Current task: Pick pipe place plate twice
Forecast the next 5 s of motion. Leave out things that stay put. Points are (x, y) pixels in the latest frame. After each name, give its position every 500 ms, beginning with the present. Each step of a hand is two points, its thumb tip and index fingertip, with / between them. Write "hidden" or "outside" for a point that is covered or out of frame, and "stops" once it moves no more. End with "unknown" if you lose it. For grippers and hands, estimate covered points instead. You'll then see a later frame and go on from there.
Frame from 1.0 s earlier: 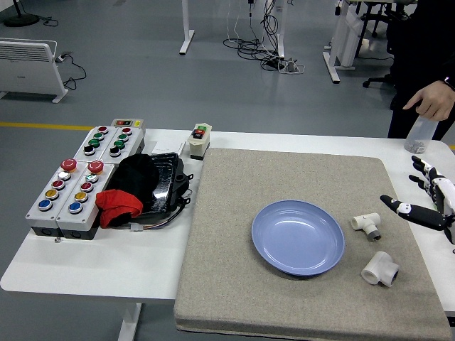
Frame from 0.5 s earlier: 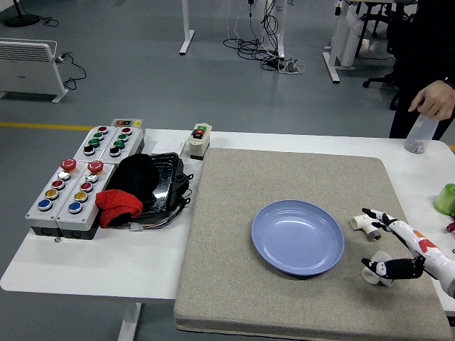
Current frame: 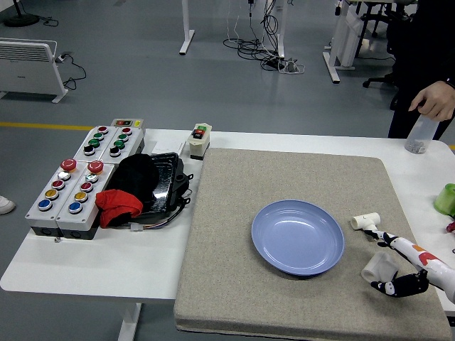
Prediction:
white plastic tee pipe fitting: (380, 269) (380, 269) (380, 269) (382, 269) (370, 253) (332, 220) (314, 229) (311, 232) stops
white and black robot hand: (371, 284)/(365, 232) (380, 287)/(369, 240) (380, 286)/(368, 250) (381, 283)/(368, 253) (369, 268)/(356, 236) (331, 235)/(318, 204) (316, 243)/(302, 212) (326, 244)/(315, 200) (348, 238)/(342, 197) (360, 235)/(356, 198) (366, 234)/(360, 207)
human hand on the right: (419, 109)/(409, 111) (416, 113)/(405, 109) (419, 111)/(409, 111) (420, 111)/(408, 113) (419, 111)/(407, 111) (420, 110)/(407, 110) (420, 108)/(406, 106) (418, 104)/(404, 94) (416, 103)/(405, 97) (415, 102)/(406, 97) (419, 102)/(411, 96)

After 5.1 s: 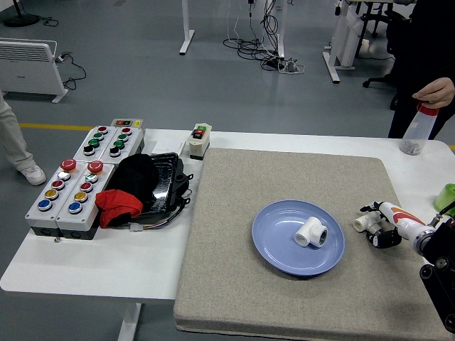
white pipe valve with metal end: (369, 224) (371, 219) (346, 200) (288, 209) (268, 231) (267, 238) (268, 240) (269, 241) (269, 241) (269, 241) (281, 238)
clear spray bottle with red top: (420, 126) (380, 84) (400, 33) (410, 38) (417, 44) (424, 51) (442, 69) (435, 86) (402, 113) (406, 130) (407, 130)
white and black robot hand: (368, 234)/(360, 210) (368, 227)/(360, 209) (343, 209)/(334, 190) (290, 218)/(276, 199) (271, 240)/(254, 221) (272, 241)/(253, 217) (276, 228)/(258, 195) (308, 183)/(308, 148) (413, 158)/(429, 138) (443, 168)/(454, 158) outside
human hand on the right: (421, 102)/(412, 96) (383, 57)/(377, 50) (400, 5)/(396, 4) (410, 16)/(403, 19) (423, 34)/(408, 44) (436, 46)/(417, 63) (437, 60)/(433, 73) (449, 65)/(449, 75) (413, 90)/(410, 99) (400, 110)/(415, 117) (402, 112)/(419, 118)
human hand on the left: outside outside (395, 27)/(387, 36) (407, 27)/(405, 45) (416, 27)/(412, 50) (426, 33)/(429, 57) (444, 52)/(448, 70) (447, 67)/(451, 91) (412, 91)/(419, 112) (269, 134)/(246, 163) (309, 202)/(284, 228)

